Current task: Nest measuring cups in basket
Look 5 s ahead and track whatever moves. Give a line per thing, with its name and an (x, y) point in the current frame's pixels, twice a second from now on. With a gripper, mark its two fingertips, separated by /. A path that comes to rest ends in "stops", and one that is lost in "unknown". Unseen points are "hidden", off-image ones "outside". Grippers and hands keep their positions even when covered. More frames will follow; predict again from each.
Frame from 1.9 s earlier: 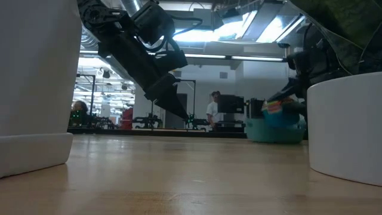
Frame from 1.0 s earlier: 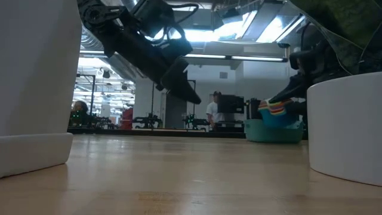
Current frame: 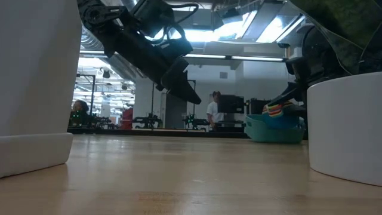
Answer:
nested colorful measuring cups: (281, 116) (276, 113) (271, 110) (266, 107) (271, 112) (277, 117) (275, 118) (272, 121) (271, 121) (270, 121) (268, 122)
robot's right gripper: (267, 107)/(270, 114) (263, 95)/(265, 103) (250, 76)/(251, 84) (256, 93)/(258, 101) (258, 97)/(261, 105) (263, 108)/(267, 115) (262, 107)/(267, 117) (262, 105)/(268, 117) (262, 97)/(268, 109) (268, 97)/(275, 109) (270, 53)/(271, 67)

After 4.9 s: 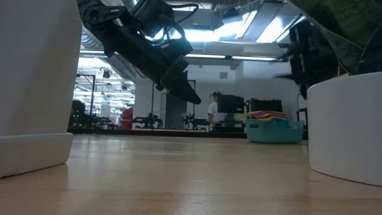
robot's left gripper: (199, 102)/(200, 102) (212, 79)/(213, 79) (191, 12)/(191, 11) outside (118, 23)/(117, 22) (108, 39)/(107, 38) (105, 44)/(105, 43) (106, 47)/(106, 47) (105, 47)/(105, 46) (102, 53)/(101, 52) (102, 53)/(101, 52)
robot's right gripper: (269, 66)/(272, 80) (282, 2)/(276, 17) outside/(277, 12) outside/(277, 12) outside/(277, 12) outside/(277, 13) outside/(277, 13) outside/(278, 12) outside/(282, 5) (286, 0)/(286, 0) outside

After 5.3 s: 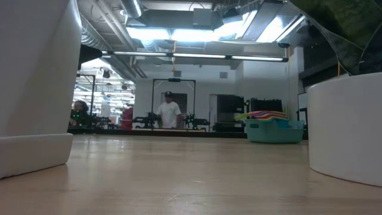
robot's right gripper: outside outside outside (313, 17)/(313, 17) (309, 23)/(309, 23) (308, 26)/(308, 27) (302, 49)/(302, 49) (306, 61)/(306, 61) (316, 47)/(316, 47) (315, 48)/(315, 49) (315, 45)/(314, 45)

